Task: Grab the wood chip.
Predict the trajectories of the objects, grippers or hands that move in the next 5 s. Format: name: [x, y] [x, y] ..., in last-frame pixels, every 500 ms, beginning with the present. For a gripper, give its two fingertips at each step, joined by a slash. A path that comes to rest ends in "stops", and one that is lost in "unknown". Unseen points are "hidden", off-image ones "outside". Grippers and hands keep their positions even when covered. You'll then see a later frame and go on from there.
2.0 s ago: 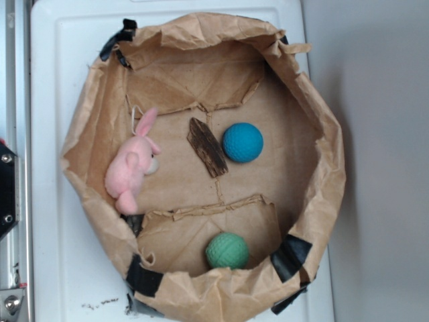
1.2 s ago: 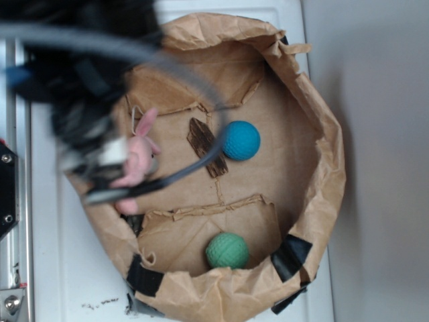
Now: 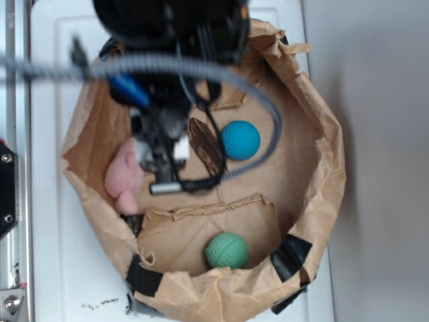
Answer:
green dimpled ball: [227, 253] [227, 253] [227, 253] [227, 253] [227, 253] [227, 253] [227, 253] [227, 253] [227, 253] [221, 235] [213, 228]
robot's right gripper: [162, 87]/[162, 177] [168, 128]/[153, 205] [185, 135]/[170, 203] [188, 139]/[173, 206] [174, 149]/[158, 213] [181, 156]/[168, 217] [199, 151]/[190, 213] [205, 160]/[196, 221] [224, 155]/[215, 213] [243, 149]/[235, 202] [258, 158]/[254, 191]

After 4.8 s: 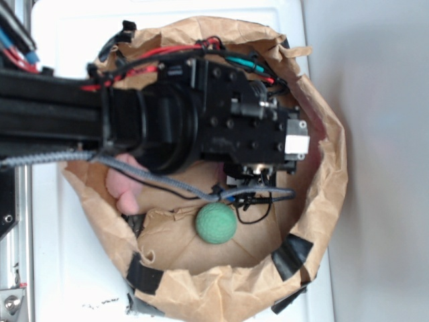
blue dimpled ball: hidden hidden [259, 143] [259, 141] [256, 142] hidden [277, 136] [265, 134] [245, 130] hidden hidden
green dimpled ball: [216, 223] [209, 236] [211, 236] [214, 232] stops
robot's right gripper: [251, 156]/[246, 196] [270, 156]/[267, 187] [231, 147]/[234, 209] [207, 139]/[214, 202] [224, 141]/[230, 194] [247, 158]/[249, 189] [248, 167]/[249, 189] [230, 170]/[230, 191] [215, 149]/[218, 190] [193, 138]/[196, 203] [194, 144]/[196, 207]

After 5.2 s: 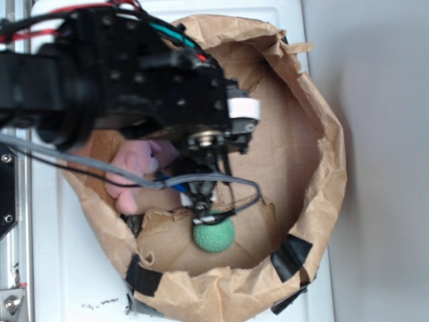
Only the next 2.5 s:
brown wood chip: [198, 152] [197, 153] [197, 155] [194, 156] [191, 158] [188, 159]
robot's right gripper: [193, 151]/[198, 213] [193, 158]/[213, 214] [204, 157]/[223, 211] [211, 166]/[224, 209] [213, 171]/[222, 205] [214, 169]/[222, 205]

